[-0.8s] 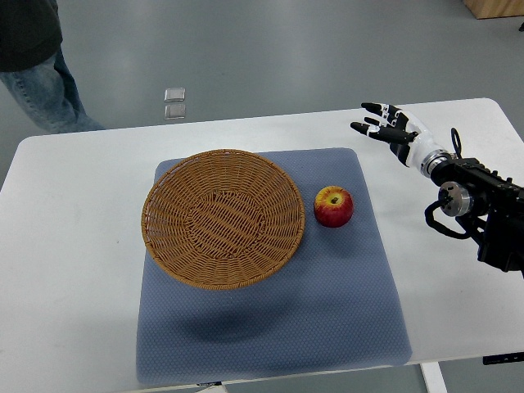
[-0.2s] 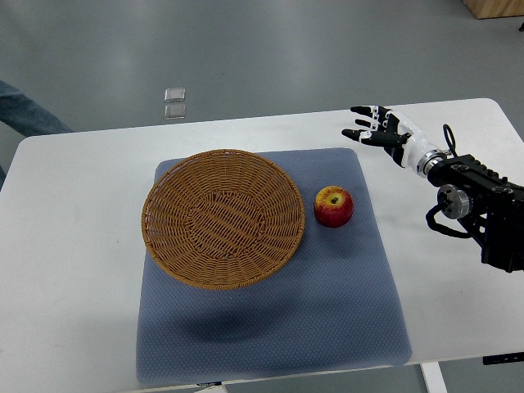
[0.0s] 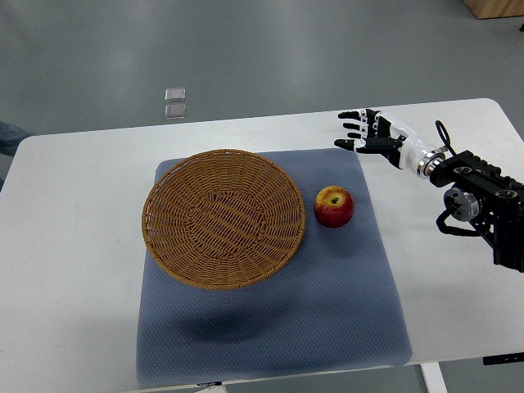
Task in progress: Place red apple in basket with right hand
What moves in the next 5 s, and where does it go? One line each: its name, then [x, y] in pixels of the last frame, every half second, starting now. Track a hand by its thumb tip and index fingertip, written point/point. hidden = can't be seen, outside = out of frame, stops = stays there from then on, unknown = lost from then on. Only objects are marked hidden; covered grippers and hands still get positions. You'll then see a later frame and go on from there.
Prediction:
red apple: [333, 206] [333, 206] [333, 206] [333, 206] [340, 205] [297, 208] [254, 212] [211, 215] [234, 218] [247, 224] [250, 225]
black and white robot hand: [335, 142]/[339, 116] [341, 188]/[329, 149] [333, 213]/[314, 172] [335, 224]/[315, 183] [333, 221]/[320, 193] [291, 227]/[275, 200] [249, 233]/[230, 207] [208, 238]/[186, 214] [214, 221]/[188, 190] [234, 129]/[228, 93] [326, 110]/[341, 87]

